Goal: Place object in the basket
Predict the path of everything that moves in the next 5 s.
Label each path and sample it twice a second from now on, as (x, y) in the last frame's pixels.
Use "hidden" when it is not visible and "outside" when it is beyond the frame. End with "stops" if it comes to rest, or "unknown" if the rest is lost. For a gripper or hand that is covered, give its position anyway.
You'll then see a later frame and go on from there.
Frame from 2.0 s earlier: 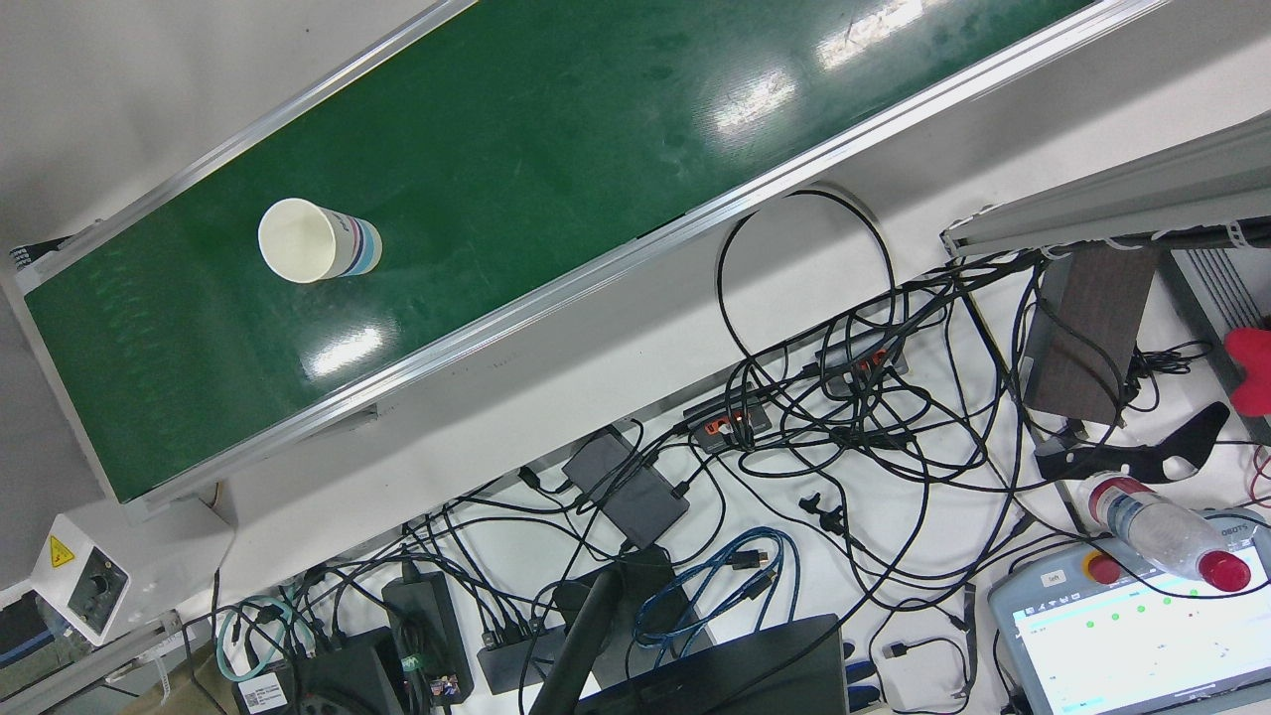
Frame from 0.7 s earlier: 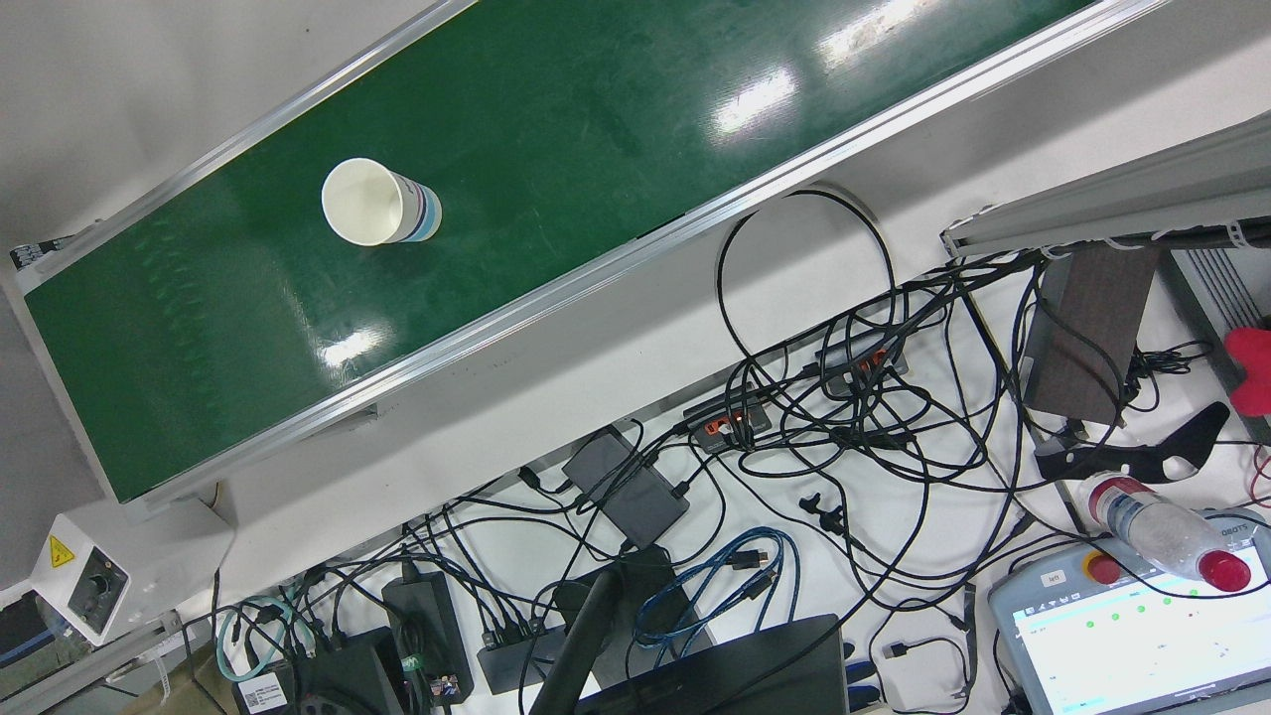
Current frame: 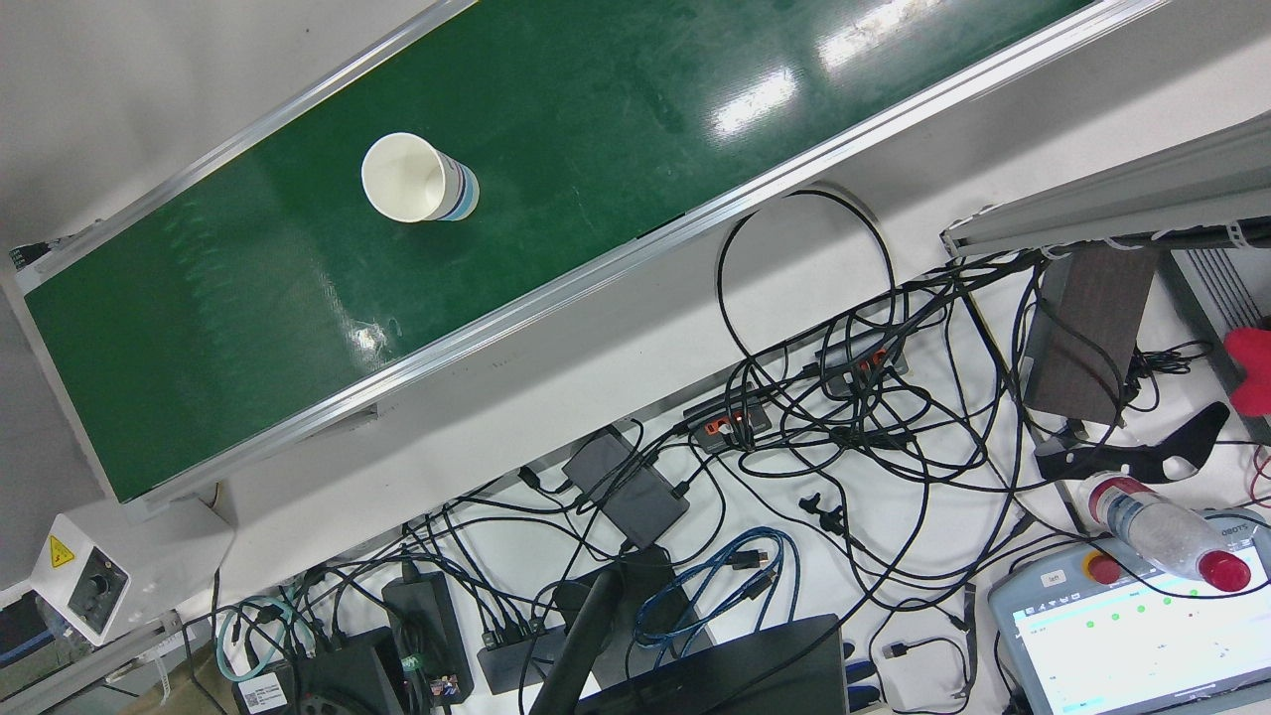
white paper cup: (417, 181) (445, 163) (472, 146) (499, 129) (528, 112) (557, 94) (587, 76) (618, 58) (650, 43) (685, 30) (719, 18)

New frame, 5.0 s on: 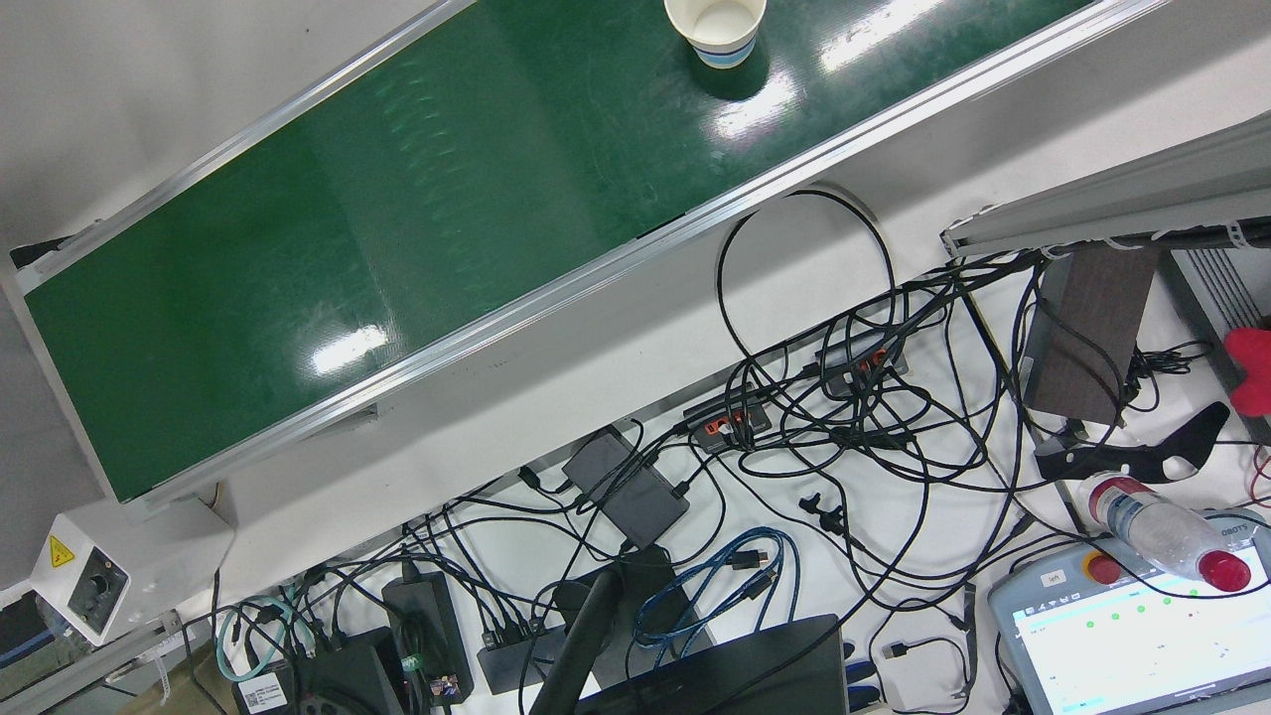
white paper cup: (717, 18) (750, 12) (784, 6) (808, 2) hidden hidden hidden hidden hidden hidden hidden

